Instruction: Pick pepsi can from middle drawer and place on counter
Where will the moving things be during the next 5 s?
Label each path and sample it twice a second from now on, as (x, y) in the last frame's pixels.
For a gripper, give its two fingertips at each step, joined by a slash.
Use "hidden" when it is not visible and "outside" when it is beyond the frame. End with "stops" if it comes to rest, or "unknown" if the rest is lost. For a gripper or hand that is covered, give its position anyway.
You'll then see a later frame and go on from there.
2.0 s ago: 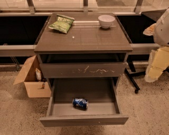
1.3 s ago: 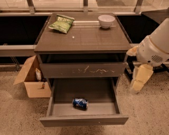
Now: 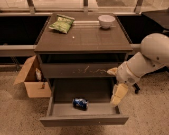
robot gripper: (107, 72)/(112, 105) (103, 74)/(108, 105) (99, 76)/(104, 105) (95, 76)/(100, 105) (92, 78)/(96, 104) (88, 80)/(91, 105) (85, 82)/(86, 107) (82, 85)/(82, 109) (79, 87)/(79, 109) (79, 90)/(79, 110) (78, 94)/(78, 110)

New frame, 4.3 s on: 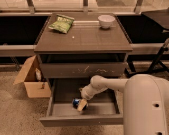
blue pepsi can: (80, 103) (80, 103) (80, 103) (80, 102) (80, 97) (80, 96) (81, 94) (84, 90) (90, 84) (95, 79) (103, 70)
robot gripper: (79, 89)/(79, 111) (78, 93)/(78, 110) (77, 96)/(77, 108) (77, 97)/(77, 107) (76, 91)/(78, 102) (76, 91)/(79, 101) (77, 88)/(81, 100) (79, 84)/(84, 97) (84, 77)/(90, 91) (89, 72)/(95, 87) (96, 63)/(102, 79)

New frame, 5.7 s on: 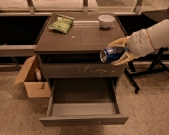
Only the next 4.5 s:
blue pepsi can: (114, 55) (111, 46) (107, 37) (107, 32) (107, 29) (103, 29) (96, 29) (91, 29) (89, 32) (88, 34)
robot gripper: (107, 46)/(113, 64) (105, 38)/(109, 55) (102, 29)/(106, 45) (103, 24)/(106, 39) (103, 22)/(105, 36) (99, 21)/(101, 36) (93, 21)/(94, 35) (87, 21)/(88, 35) (86, 22)/(88, 37) (85, 22)/(87, 38)

